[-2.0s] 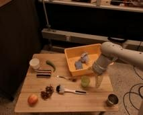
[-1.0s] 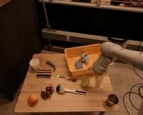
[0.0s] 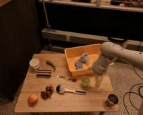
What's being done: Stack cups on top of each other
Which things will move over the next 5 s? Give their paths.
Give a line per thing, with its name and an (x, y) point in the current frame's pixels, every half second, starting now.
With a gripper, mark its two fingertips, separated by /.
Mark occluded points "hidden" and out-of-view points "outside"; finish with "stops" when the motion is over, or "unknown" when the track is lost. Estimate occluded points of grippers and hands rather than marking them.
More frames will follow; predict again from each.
robot's right gripper: (95, 86)/(85, 73) (95, 86)/(85, 73) (99, 83)/(89, 69) (105, 82)/(94, 66) (108, 83)/(98, 67) (108, 83)/(98, 67) (109, 84)/(99, 67) (111, 88)/(101, 71) (113, 92)/(103, 75) (113, 94)/(103, 77) (113, 95)/(103, 79)

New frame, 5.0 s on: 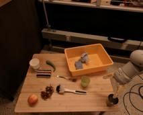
robot's right gripper: (113, 95)/(103, 79) (110, 95)/(103, 82) (109, 93)/(105, 86) (109, 94)/(106, 88) (111, 95)/(105, 85) (112, 94)/(105, 84) (113, 95)/(107, 84) (113, 96)/(107, 86) (113, 97)/(107, 87) (113, 98)/(108, 88) (113, 99)/(108, 89)

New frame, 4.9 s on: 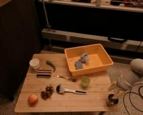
metal cup: (112, 100) (112, 100) (112, 100) (112, 100) (112, 100) (112, 100) (112, 100) (111, 100) (111, 99) (113, 98) (115, 96)
robot's right gripper: (113, 99)/(107, 89) (113, 99)/(108, 89) (113, 101)/(107, 91) (111, 101)/(105, 91) (111, 100)/(105, 91) (111, 99)/(106, 90) (112, 100)/(106, 91) (109, 100)/(105, 94) (108, 96)/(107, 95) (107, 97)/(107, 96) (111, 93)/(110, 92)

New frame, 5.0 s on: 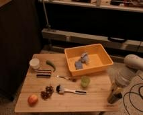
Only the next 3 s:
metal cup: (115, 96) (120, 90) (121, 81) (102, 72) (95, 69) (90, 67) (90, 68)
robot's right gripper: (111, 93)/(110, 92) (117, 86)/(116, 85) (117, 77)/(117, 75) (97, 68)/(96, 67) (86, 65)/(85, 64) stops

